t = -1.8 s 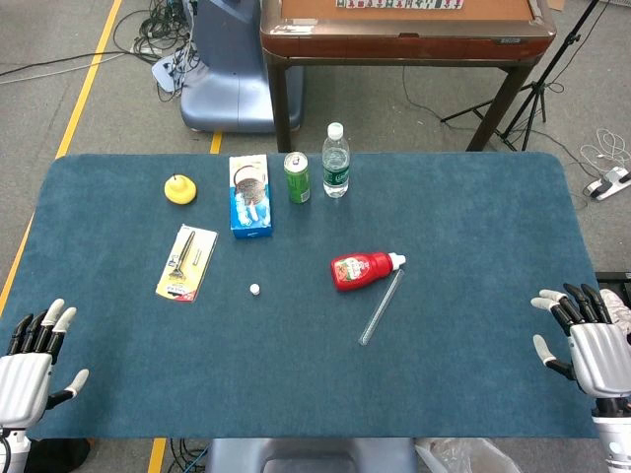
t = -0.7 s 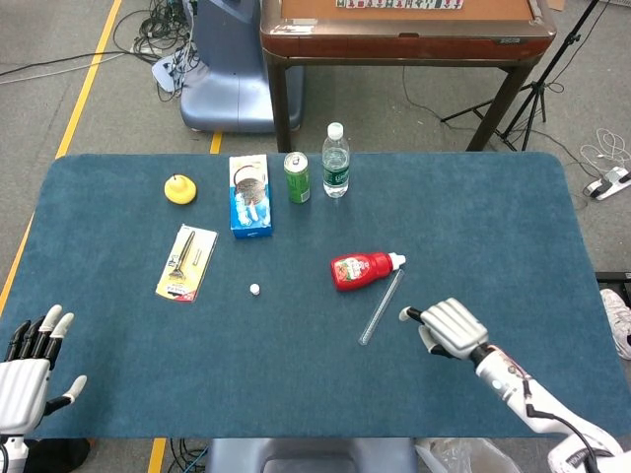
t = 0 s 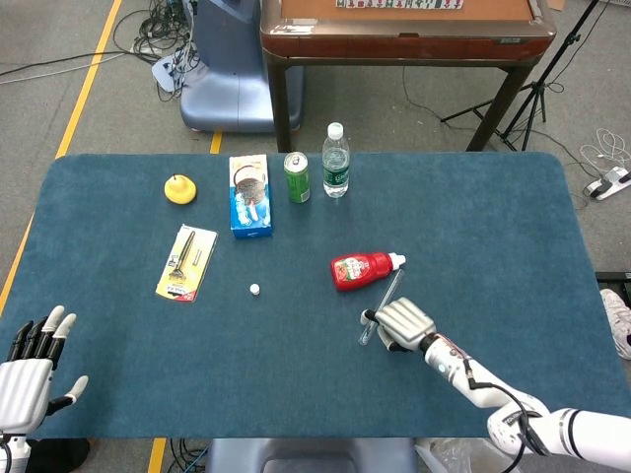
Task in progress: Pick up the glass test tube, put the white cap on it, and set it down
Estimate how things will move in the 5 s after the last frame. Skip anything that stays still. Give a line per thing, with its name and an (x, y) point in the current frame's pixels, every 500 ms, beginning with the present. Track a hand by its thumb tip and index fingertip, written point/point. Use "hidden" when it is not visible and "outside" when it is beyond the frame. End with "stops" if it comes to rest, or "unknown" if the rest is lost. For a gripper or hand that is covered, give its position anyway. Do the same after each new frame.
glass test tube: (382, 306) (384, 306) (397, 305) (416, 305) (423, 305) (423, 305) (423, 305) (421, 316) (415, 327) (413, 330) (407, 333)
left robot hand: (85, 378)/(73, 316) (86, 379)/(74, 317) (88, 379)/(79, 316) (91, 379)/(81, 316) (94, 378)/(85, 316) stops
right robot hand: (380, 329)/(363, 321) (384, 331)/(369, 322) (403, 331)/(387, 322) (438, 331)/(423, 321) (472, 306)/(458, 295) (470, 285)/(457, 272) (448, 276)/(436, 264) (433, 281)/(420, 270) (428, 292)/(413, 281) (430, 301)/(414, 289) (418, 309)/(401, 299)

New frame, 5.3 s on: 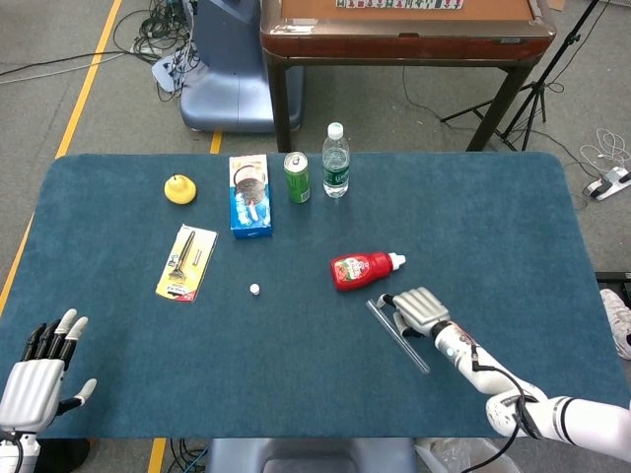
glass test tube: (398, 337) (387, 348) (385, 349) (388, 348) (399, 339) (398, 325) (389, 318) (381, 316) stops
right robot hand: (396, 315)/(380, 305) (385, 337)/(366, 327) (397, 363)/(376, 354) (417, 372)/(398, 363) (434, 358)/(416, 349) (430, 336)/(413, 326) (421, 328)/(405, 318) (395, 333)/(378, 324) (391, 329)/(374, 320) (385, 325)/(366, 304) (376, 330)/(360, 308)

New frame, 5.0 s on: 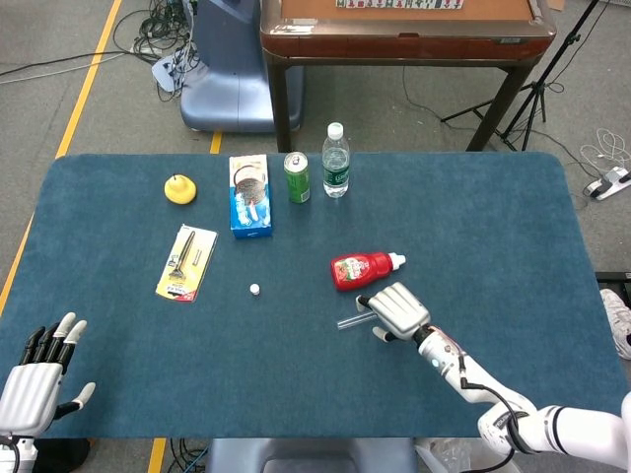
glass test tube: (379, 312) (379, 312) (379, 312) (379, 312) (380, 315) (382, 312) (392, 299) (419, 281) (428, 281) (436, 281) (434, 283)
left robot hand: (93, 385)/(84, 322) (93, 385)/(84, 323) (92, 385)/(84, 323) (91, 386)/(83, 324) (89, 386)/(80, 325) (93, 382)/(86, 320) (119, 362)/(123, 302) (190, 326)/(210, 281) (233, 311)/(252, 279) (255, 298)/(267, 275) (250, 296)/(258, 278)
right robot hand: (376, 330)/(360, 308) (380, 320)/(369, 305) (384, 321)/(373, 306) (384, 321)/(373, 307) (383, 320)/(376, 310) (384, 317)/(377, 307) (394, 306)/(387, 293) (420, 288)/(413, 275) (429, 288)/(422, 274) (437, 288)/(430, 275) (435, 290)/(428, 277)

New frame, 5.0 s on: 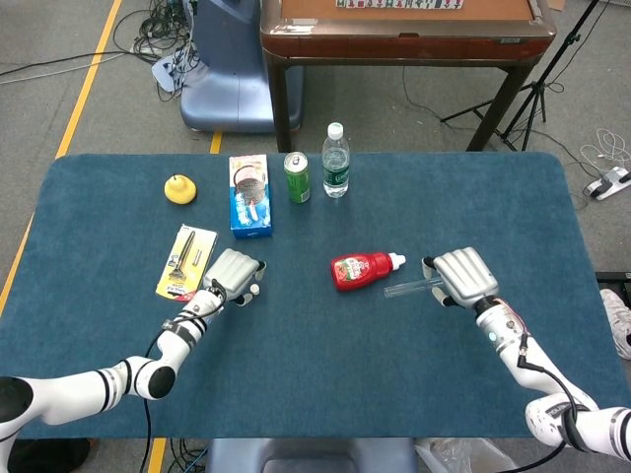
glass test tube: (434, 283) (434, 284) (437, 284) (439, 284) (438, 284) (417, 284) (372, 284) (349, 280) (344, 280) stops
small white cap: (254, 289) (254, 289) (254, 289) (254, 289) (254, 286) (249, 277) (237, 265) (257, 270) (280, 275) (287, 274) (287, 271)
left robot hand: (250, 296)/(258, 278) (251, 297)/(257, 281) (252, 297)/(257, 282) (253, 295)/(257, 282) (253, 292)/(256, 280) (246, 283)/(249, 270) (234, 272)/(236, 257) (253, 277)/(256, 261) (276, 283)/(279, 266) (284, 282)/(286, 265) (285, 280)/(286, 262)
right robot hand: (435, 290)/(428, 277) (435, 291)/(428, 278) (438, 291)/(432, 278) (439, 291)/(433, 278) (438, 291)/(432, 278) (415, 291)/(411, 277) (366, 292)/(368, 275) (338, 287)/(335, 271) (331, 286)/(328, 272) stops

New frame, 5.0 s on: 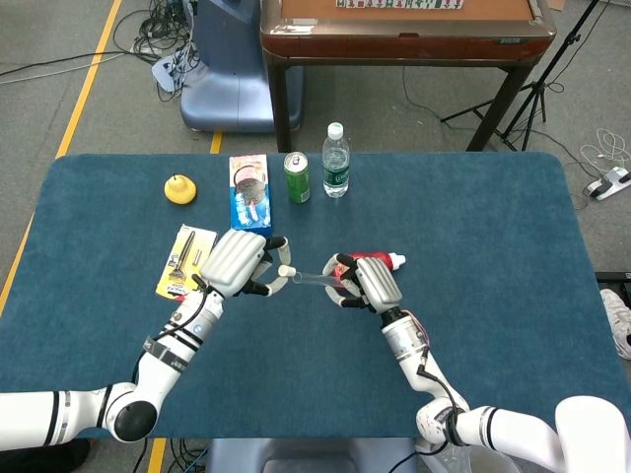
glass test tube: (340, 282) (340, 281) (340, 281) (340, 282) (341, 282) (341, 283) (350, 289) (367, 299) (370, 305) (368, 308) (363, 309)
small white cap: (287, 271) (288, 273) (290, 276) (293, 277) (296, 278) (294, 282) (302, 297) (323, 313) (327, 317) (327, 322) (322, 323)
left robot hand: (285, 280)/(286, 262) (285, 281)/(287, 264) (287, 284)/(289, 267) (290, 285)/(292, 268) (293, 286)/(295, 269) (288, 287)/(295, 252) (267, 284)/(281, 223) (244, 279)/(257, 219) (239, 282)/(251, 222) stops
right robot hand: (327, 288)/(325, 273) (326, 287)/(324, 273) (326, 287)/(324, 273) (325, 288)/(322, 273) (323, 288)/(320, 274) (325, 289)/(323, 276) (345, 297)/(342, 283) (366, 307)/(362, 294) (369, 313)/(365, 300) stops

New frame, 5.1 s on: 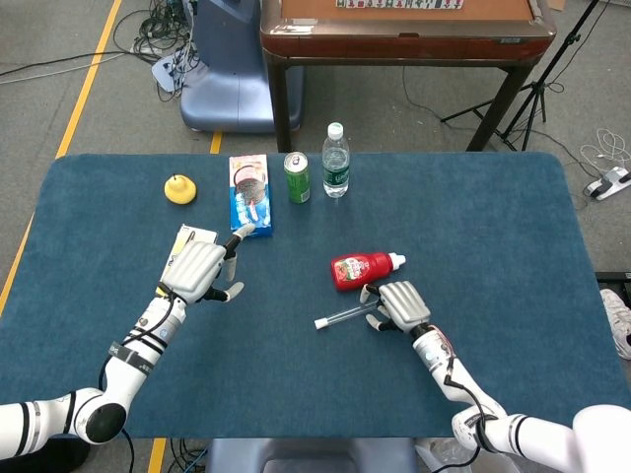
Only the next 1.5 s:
left robot hand: (242, 285)/(253, 227) (232, 281)/(242, 221) (158, 286)/(157, 227) (95, 325)/(84, 266)
right robot hand: (369, 317)/(363, 301) (373, 310)/(366, 290) (451, 300)/(450, 289) (505, 315)/(508, 308)

